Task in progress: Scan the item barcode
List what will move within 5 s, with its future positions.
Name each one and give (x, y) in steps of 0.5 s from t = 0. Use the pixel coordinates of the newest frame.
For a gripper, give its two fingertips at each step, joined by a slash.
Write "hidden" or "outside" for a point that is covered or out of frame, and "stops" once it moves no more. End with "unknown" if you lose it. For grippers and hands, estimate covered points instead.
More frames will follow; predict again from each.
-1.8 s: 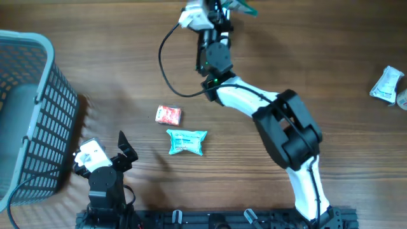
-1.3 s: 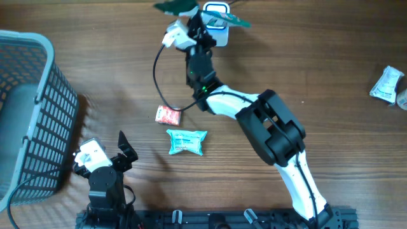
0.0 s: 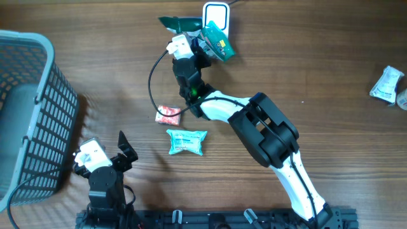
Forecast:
green 3M gloves package: (201, 37) (204, 45) (210, 38) (224, 14) (222, 10) (198, 19) (234, 24) (360, 41) (363, 53) (357, 66) (356, 67)
white pouch: (387, 85) (387, 85) (387, 85) (387, 85) (387, 85) (387, 85) (387, 85) (388, 87) (394, 104) stops
robot's right gripper: (194, 37)/(195, 37) (199, 47)/(200, 47) (196, 24)/(197, 24) outside outside (190, 21)/(190, 20) (225, 13)/(226, 13) (366, 40)/(374, 40) (338, 21)/(365, 24) (236, 34)/(273, 33) (199, 123)/(218, 121)

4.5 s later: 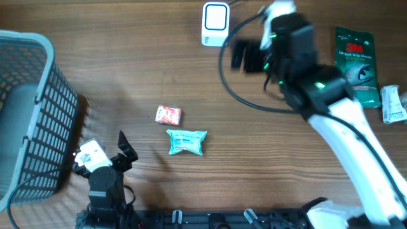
teal wipes packet: (186, 142) (186, 142) (186, 142) (188, 142) (195, 135) (202, 128) (187, 92) (254, 57) (234, 99) (237, 102) (230, 111)
robot's right gripper: (231, 48)/(266, 46) (199, 125)/(217, 123) (189, 133)/(211, 140) (194, 151)/(195, 151) (194, 145)/(195, 146) (206, 130)/(206, 131) (196, 102)/(196, 103) (262, 71)/(263, 71) (228, 115)/(249, 100) (215, 112)/(233, 106) (227, 114)/(227, 114)

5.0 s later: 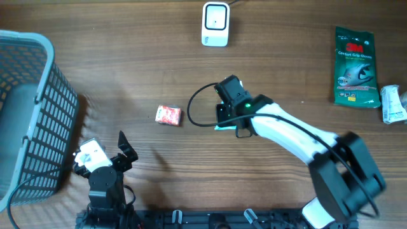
teal wipes packet: (230, 111) (233, 122) (234, 122) (230, 91) (226, 60) (222, 29) (217, 19) (213, 9) hidden hidden (356, 108)
robot's right gripper: (227, 114)/(227, 114) (230, 122)/(230, 122) (234, 114)/(262, 112) (229, 119)/(241, 119) (234, 117)/(236, 117) (227, 24)/(229, 23) (224, 5)/(226, 4) (209, 10)/(210, 8) (189, 28)/(190, 26) (301, 39)/(304, 38) (384, 99)/(388, 103)

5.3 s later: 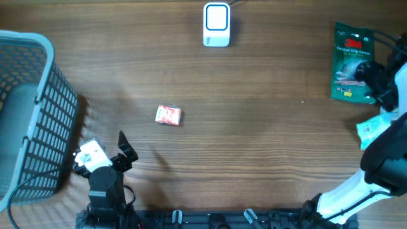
small red tissue pack: (169, 115) (169, 115) (169, 115) (188, 120) (207, 126) (212, 105) (220, 50) (232, 8) (221, 12) hidden (333, 61)
robot's right gripper: (358, 79)/(381, 102) (214, 82)/(237, 89) (168, 111)/(186, 114) (174, 114)/(175, 115) (210, 120)/(211, 120) (228, 137)/(229, 138) (237, 24)/(238, 24) (239, 8)/(240, 8) (229, 18)/(230, 18) (314, 43)/(315, 44) (342, 68)/(343, 68)

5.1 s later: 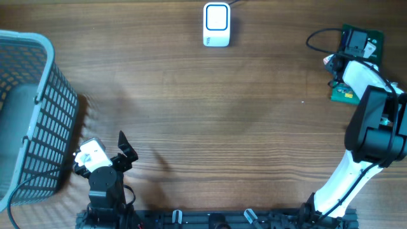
robot's left gripper: (90, 149)/(120, 134) (90, 149)/(120, 134) (90, 148)/(120, 134) (90, 149)/(120, 134) (90, 149)/(120, 134) (90, 149)/(120, 134) (90, 149)/(120, 134) (90, 149)/(120, 134) (89, 147)/(120, 132) (87, 129)/(118, 117) (97, 124)/(132, 119)
robot's right gripper: (341, 66)/(352, 73) (337, 21)/(368, 38) (329, 64)/(361, 80) (310, 61)/(350, 54) (292, 110)/(328, 96) (286, 117)/(319, 111) (287, 118)/(321, 115) stops

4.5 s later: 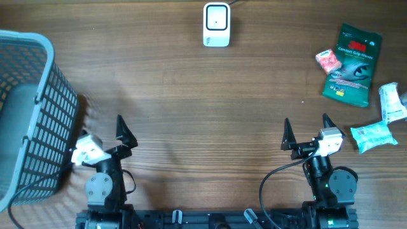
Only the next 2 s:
robot's left gripper: (87, 129)/(118, 117) (97, 124)/(132, 119) stops

